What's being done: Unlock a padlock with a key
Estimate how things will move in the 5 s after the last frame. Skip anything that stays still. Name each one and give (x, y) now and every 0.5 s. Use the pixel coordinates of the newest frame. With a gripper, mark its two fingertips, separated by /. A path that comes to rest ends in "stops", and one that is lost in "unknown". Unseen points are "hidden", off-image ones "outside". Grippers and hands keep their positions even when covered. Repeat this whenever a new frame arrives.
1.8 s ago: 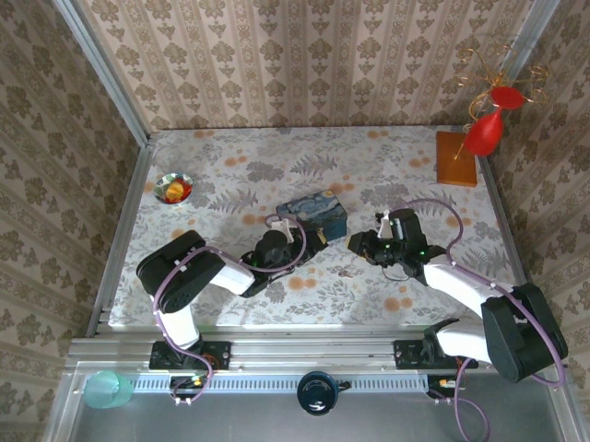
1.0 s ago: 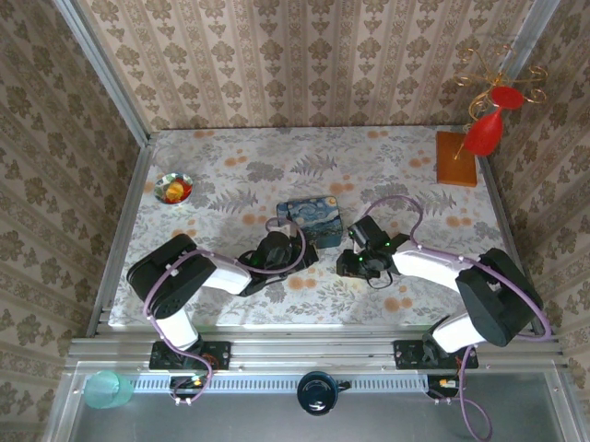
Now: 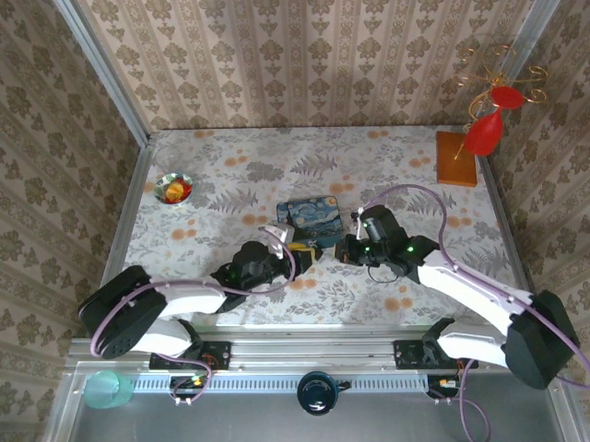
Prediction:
small key: hidden (331, 247) (327, 251) (326, 250) (325, 249) (324, 250) stops
robot's left gripper: (306, 246)/(315, 250) (322, 253)/(328, 264) (328, 256)/(332, 263) (329, 256)/(331, 260) (329, 256)/(329, 256) (318, 245)/(318, 245) (316, 249)/(316, 250) (317, 250)/(317, 251) (315, 249)/(315, 250) (316, 250)/(316, 250) (312, 246)/(314, 251)
robot's right gripper: (334, 249)/(335, 249) (335, 239)/(336, 239) (332, 244)/(332, 244) (329, 247)/(329, 247) (328, 246)/(329, 246) (336, 248)/(340, 251) (326, 250)/(330, 255) (324, 251)/(329, 256) (322, 250)/(326, 254) (317, 249)/(322, 253) (319, 249)/(320, 250)

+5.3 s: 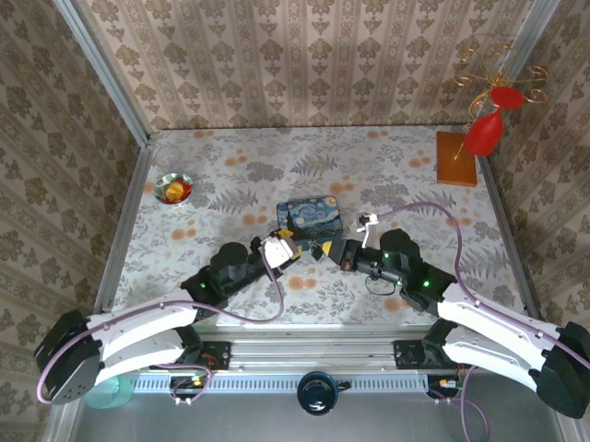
small key: (320, 246) (317, 256) (315, 266) stops
robot's left gripper: (292, 234)/(300, 245) (303, 252)/(308, 266) (313, 262)/(314, 269) (314, 269)/(314, 270) (307, 252)/(307, 253) (307, 264)/(307, 264) (307, 264)/(307, 265) (307, 264)/(307, 264) (305, 262)/(306, 262) (306, 269)/(307, 269) (311, 266)/(311, 266)
robot's right gripper: (324, 244)/(325, 244) (322, 260)/(322, 259) (321, 267)/(321, 266) (321, 267)/(321, 266) (326, 250)/(340, 240) (320, 251)/(332, 256) (310, 260)/(324, 264) (310, 261)/(323, 264) (315, 258)/(324, 260) (313, 257)/(320, 260) (313, 261)/(319, 265)

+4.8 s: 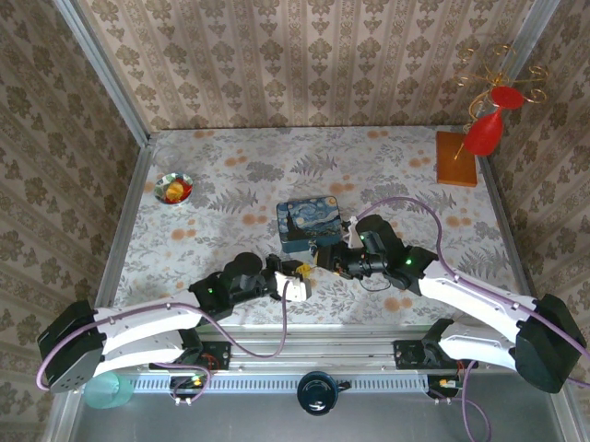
small key: (313, 266) (315, 265) (319, 260) (322, 258) (322, 256) (321, 257) (321, 260) (318, 268) (318, 271) (319, 272) (322, 268)
robot's left gripper: (309, 267)/(309, 267) (312, 267)/(312, 267) (308, 257)/(311, 269) (305, 246)/(314, 261) (317, 250)/(323, 260) (324, 262)/(325, 262) (320, 264)/(320, 264) (320, 275)/(320, 275) stops
robot's right gripper: (313, 260)/(321, 264) (316, 262)/(318, 263) (319, 256)/(320, 256) (330, 255)/(330, 255) (324, 251)/(324, 251) (323, 251)/(324, 251) (326, 253)/(333, 248) (318, 268)/(321, 262) (318, 272)/(320, 270) (318, 273)/(320, 269) (323, 271)/(323, 270)

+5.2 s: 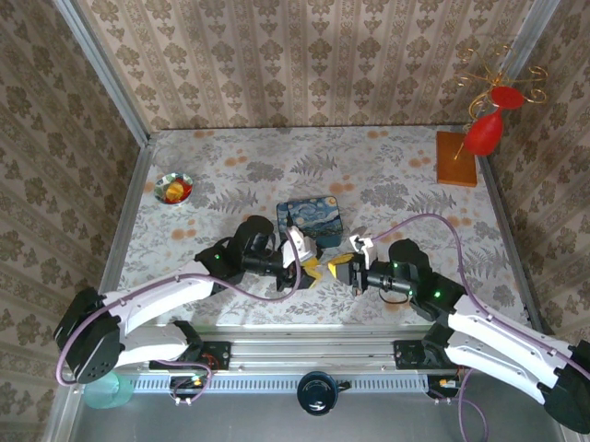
small black padlock: (316, 252) (316, 252) hidden hidden hidden (319, 251) (324, 245) stops
small key: (324, 265) (351, 255) (351, 257) (350, 260) (339, 268) (337, 253) (338, 253) stops
robot's left gripper: (318, 263)/(321, 274) (296, 246)/(309, 250) (307, 249)/(320, 249) (308, 239)/(314, 238) (314, 239)/(317, 238) (318, 245)/(319, 244) (322, 239)/(323, 237) stops
robot's right gripper: (330, 261)/(331, 261) (357, 254)/(357, 254) (357, 257)/(357, 257) (355, 260)/(355, 261) (343, 267)/(343, 267) (340, 253)/(341, 254) (342, 251)/(342, 252) stops

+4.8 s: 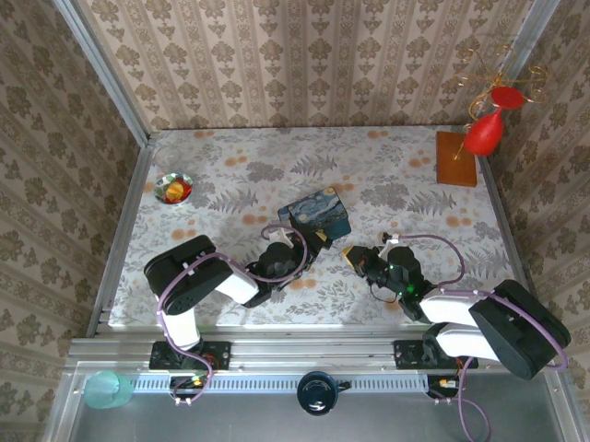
blue Starry Night tin box: (314, 217) (314, 217) (314, 217) (314, 217) (312, 216) (311, 215) (309, 215) (308, 220) (307, 223) (305, 227) (304, 229)
small black padlock: (327, 243) (327, 243) (327, 243) (327, 243) (327, 241) (326, 239) (325, 239) (322, 248) (319, 251) (314, 255) (309, 256)
small key: (341, 250) (340, 249) (339, 249) (338, 246) (336, 244) (332, 241) (330, 242) (329, 253) (326, 257) (320, 262) (314, 265)
robot's left gripper: (324, 237)/(325, 236) (324, 237)/(325, 236) (325, 237)/(325, 235) (326, 236)/(326, 234) (324, 235)/(325, 234) (324, 232)/(325, 230) (323, 234)/(323, 233) (319, 244)/(320, 242) (318, 245)/(319, 244) (312, 249)/(313, 248) (308, 250)/(309, 249)
robot's right gripper: (344, 249)/(345, 250) (344, 248)/(344, 249) (342, 248)/(343, 249) (343, 246)/(343, 247) (340, 243)/(340, 244) (335, 240)/(335, 241) (329, 242)/(333, 247) (339, 250)/(351, 253) (329, 270)/(342, 261) (321, 265)/(331, 254) (314, 269)/(323, 257)

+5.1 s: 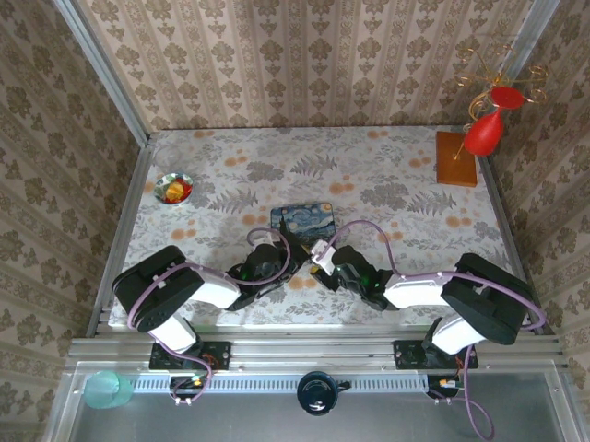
blue Starry Night tin box: (303, 229) (302, 228) (303, 230) (302, 230) (306, 233) (305, 233) (306, 233) (309, 231) (315, 227) (320, 223) (323, 221)
robot's left gripper: (307, 252)/(308, 250) (307, 250)/(308, 249) (306, 254)/(307, 252) (297, 254)/(304, 249) (267, 246)/(278, 239) (255, 245)/(268, 240) (261, 231)/(276, 228) (265, 229)/(279, 226) (270, 241)/(284, 240) (277, 238)/(292, 238) (300, 209)/(320, 213)
robot's right gripper: (313, 265)/(322, 254) (312, 259)/(314, 256) (308, 268)/(309, 267) (310, 271)/(311, 270) (312, 277)/(318, 273) (307, 270)/(315, 266) (304, 269)/(312, 266) (313, 263)/(316, 262) (329, 256)/(332, 256) (332, 246)/(336, 246) (335, 245)/(338, 245)

